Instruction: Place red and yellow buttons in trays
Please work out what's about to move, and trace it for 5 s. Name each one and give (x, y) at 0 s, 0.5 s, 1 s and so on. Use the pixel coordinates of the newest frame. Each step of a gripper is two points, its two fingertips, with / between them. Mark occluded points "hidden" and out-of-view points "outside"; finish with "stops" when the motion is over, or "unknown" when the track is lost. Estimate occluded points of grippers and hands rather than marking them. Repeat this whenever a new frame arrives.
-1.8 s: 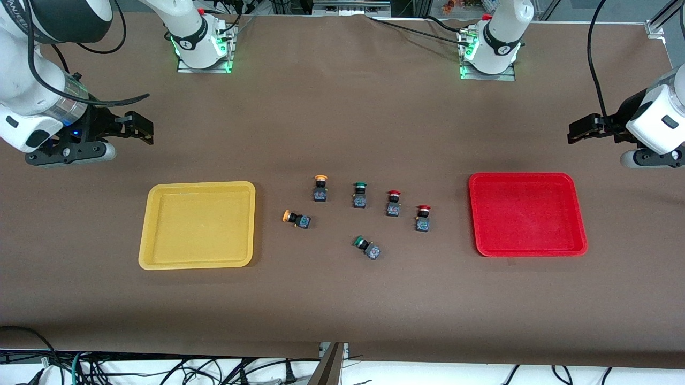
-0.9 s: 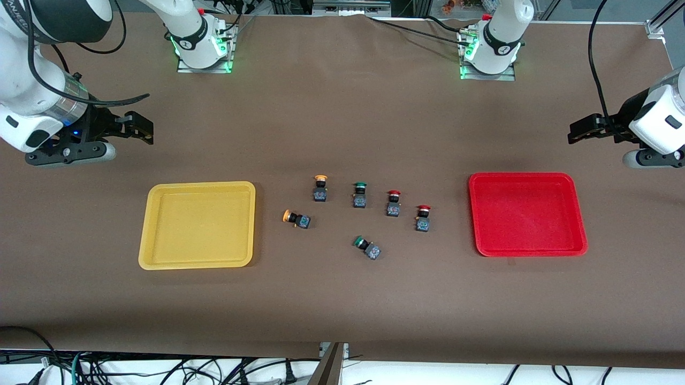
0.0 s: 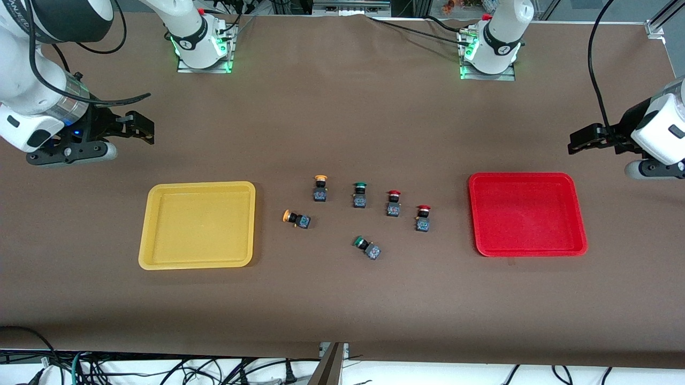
red push button: (423, 218) (423, 218) (423, 218) (423, 218) (423, 218) (424, 218) (431, 218) (437, 217) (473, 216) (544, 211) (559, 206)
robot's left gripper: (570, 150)/(613, 149) (525, 159)/(567, 163) (462, 179)/(502, 184) (434, 207)/(468, 212) (421, 218)/(451, 222) (413, 218)/(442, 223) (413, 219)/(440, 223) (418, 220)/(430, 222) (467, 218)/(480, 219) (540, 213)/(553, 215) (549, 205)/(561, 206)

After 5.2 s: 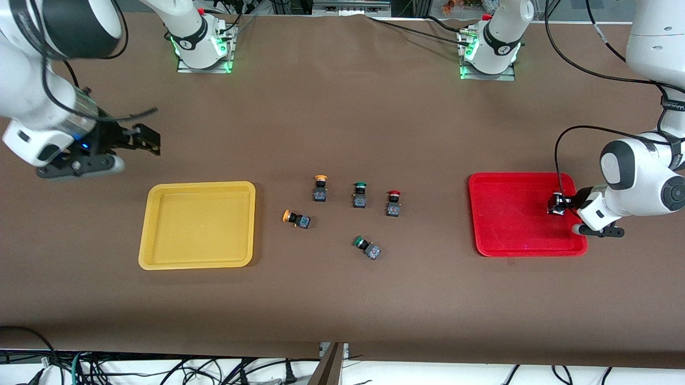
red push button: (393, 203) (393, 203) (393, 203) (393, 203) (393, 203) (393, 203) hidden hidden (473, 225) (497, 216) (497, 209)
yellow push button: (296, 219) (296, 219) (296, 219) (296, 219) (296, 219) hidden hidden hidden hidden hidden (208, 226)
robot's left gripper: (549, 204)/(561, 205) (547, 207)/(559, 208) (527, 214)/(554, 218) (443, 212)/(472, 212) (404, 213)/(432, 214) (382, 205)/(409, 208) (384, 206)/(404, 209) (389, 211)/(401, 211) (454, 228)/(467, 229) (493, 217)/(505, 221) (492, 209)/(504, 213)
robot's right gripper: (117, 157)/(157, 152) (172, 183)/(208, 173) (240, 206)/(268, 188) (276, 216)/(298, 198) (284, 221)/(305, 202) (287, 227)/(303, 209) (287, 224)/(296, 216) (247, 225)/(257, 217) (199, 224)/(210, 216) (188, 225)/(199, 217) (196, 225)/(214, 212)

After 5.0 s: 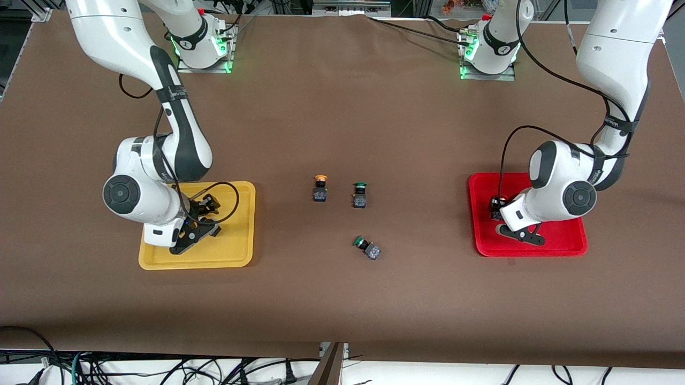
yellow push button: (320, 188) (320, 188) (320, 188) (320, 188) (320, 188) (320, 188) hidden hidden hidden (227, 211) (227, 211)
robot's left gripper: (491, 209)/(504, 213) (502, 207)/(532, 216) (544, 192)/(582, 201) (565, 161)/(606, 168) (564, 158)/(604, 165) (561, 136)/(603, 143) (556, 125)/(597, 130) (561, 128)/(602, 132) (562, 131)/(603, 135) (562, 133)/(603, 137) (562, 138)/(603, 143)
robot's right gripper: (196, 225)/(214, 212) (228, 214)/(257, 203) (293, 181)/(322, 180) (310, 176)/(337, 176) (312, 180)/(328, 180) (299, 186)/(311, 185) (235, 199)/(247, 195) (222, 201)/(235, 198) (199, 212)/(228, 207) (206, 193)/(239, 189) (178, 160)/(214, 157)

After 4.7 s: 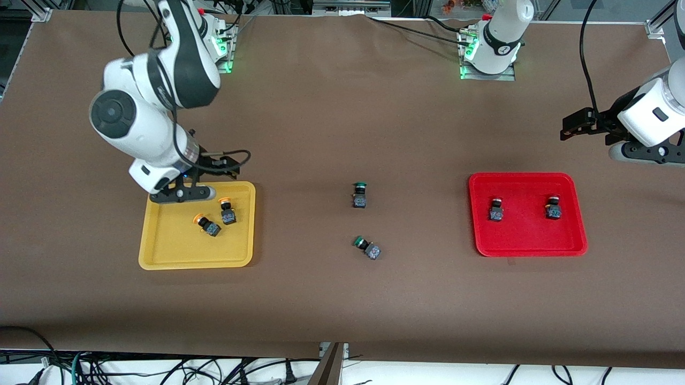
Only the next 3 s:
robot's right gripper: (199, 178)/(233, 176) (161, 147)/(199, 144) (121, 124)/(160, 121) (109, 125)/(150, 120) (108, 125)/(149, 121) (103, 128)/(145, 124) (106, 131)/(148, 127)

